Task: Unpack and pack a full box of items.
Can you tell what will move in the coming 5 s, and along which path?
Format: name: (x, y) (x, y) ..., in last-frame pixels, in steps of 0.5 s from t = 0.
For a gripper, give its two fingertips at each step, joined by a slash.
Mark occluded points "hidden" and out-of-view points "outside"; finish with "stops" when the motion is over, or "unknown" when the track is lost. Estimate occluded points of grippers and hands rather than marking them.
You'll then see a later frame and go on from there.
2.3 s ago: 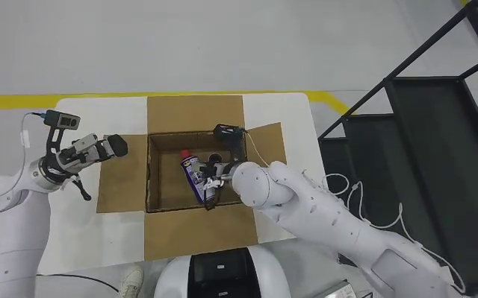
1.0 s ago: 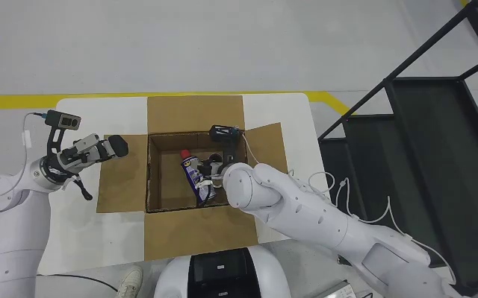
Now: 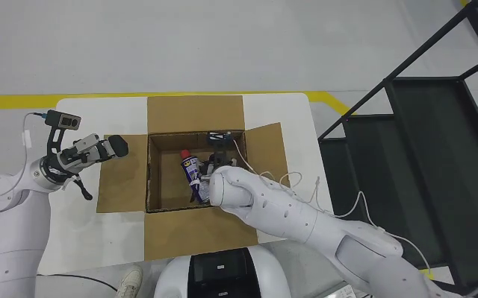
small dark cylindrical can: (215, 162) (215, 162) hidden hidden hidden hidden hidden (254, 153) (255, 152) (275, 143) (290, 143)
robot's right gripper: (194, 163)/(234, 165) (197, 159)/(234, 163) (198, 158)/(233, 162) (206, 159)/(221, 161) (202, 156)/(218, 158) (205, 155)/(221, 155) (223, 153)/(241, 152) (244, 150)/(262, 151) (244, 150)/(262, 151) (263, 144)/(280, 145) (313, 134)/(328, 141)

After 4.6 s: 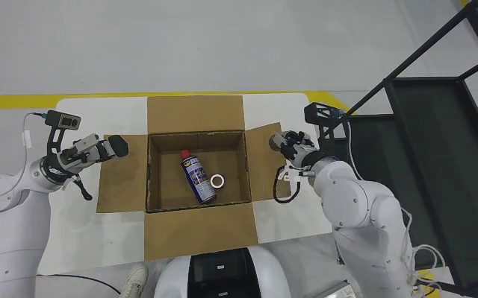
small dark cylindrical can: (279, 141) (293, 144) (307, 147) (317, 151) (316, 157) (311, 155) (308, 152) (308, 152) (308, 152) hidden hidden
robot's right gripper: (275, 136)/(292, 139) (314, 139)/(329, 146) (316, 143)/(330, 150) (314, 146)/(328, 152) (309, 151)/(322, 157) (305, 146)/(317, 153) (303, 146)/(315, 152) (299, 143)/(317, 153) (306, 130)/(337, 150) (287, 121)/(327, 132) (235, 155)/(280, 142)

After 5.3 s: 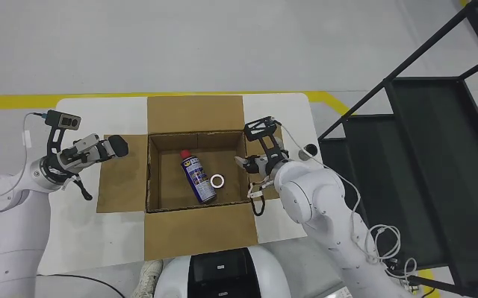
blue WD-40 spray can with red cap: (197, 177) (197, 177) (197, 177) (197, 177) (197, 177) (197, 177) (197, 177) (197, 178) (198, 179) (200, 172) (210, 167)
robot's right gripper: (233, 160)/(277, 144) (233, 160)/(277, 144) (198, 175)/(234, 145) (180, 193)/(208, 158) (177, 194)/(207, 163) (176, 194)/(205, 165) (176, 189)/(206, 162) (180, 184)/(204, 165) (187, 179)/(202, 167) (189, 175)/(206, 160) (202, 162)/(219, 146)

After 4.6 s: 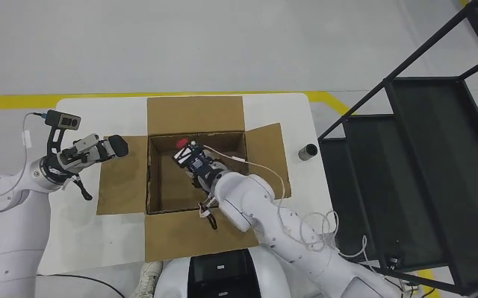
blue WD-40 spray can with red cap: (201, 171) (213, 166) (222, 161) (236, 156) (300, 141) (343, 144) (341, 145) (336, 154) (332, 163) (329, 169) (329, 171)
robot's right gripper: (188, 172)/(205, 156) (207, 163)/(223, 147) (210, 164)/(226, 148) (217, 160)/(233, 144) (303, 140)/(311, 128) (343, 143)/(347, 133) (343, 143)/(347, 133) (347, 153)/(352, 145) (324, 166)/(338, 159) (324, 167)/(338, 160) (323, 169)/(339, 165)

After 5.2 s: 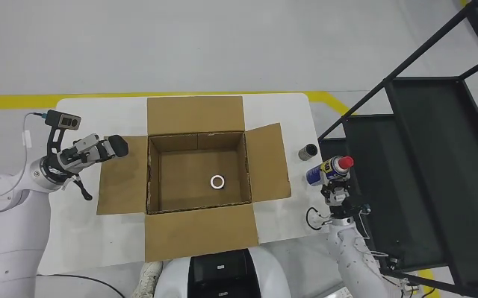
blue WD-40 spray can with red cap: (329, 171) (323, 168) (318, 166) stops
robot's right gripper: (322, 169)/(339, 165) (311, 167)/(329, 163) (311, 162)/(329, 159) (309, 162)/(327, 159) (303, 172)/(339, 165) (308, 183)/(345, 169) (308, 175)/(349, 150) (302, 174)/(341, 147) (262, 181)/(295, 140) (230, 192)/(250, 147) (227, 192)/(247, 146)

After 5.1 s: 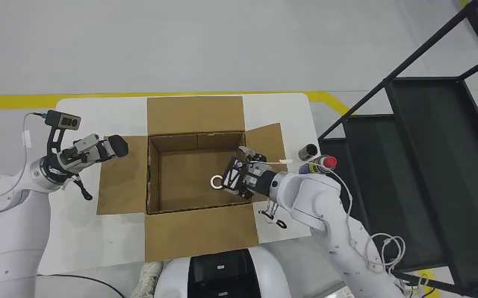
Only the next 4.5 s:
robot's right gripper: (225, 192)/(245, 147) (216, 197)/(233, 154) (216, 197)/(233, 154) (216, 197)/(233, 154) (215, 195)/(231, 153) (209, 193)/(224, 154) (210, 190)/(224, 155) (216, 181)/(223, 164) (217, 181)/(222, 169) (213, 172)/(213, 171)

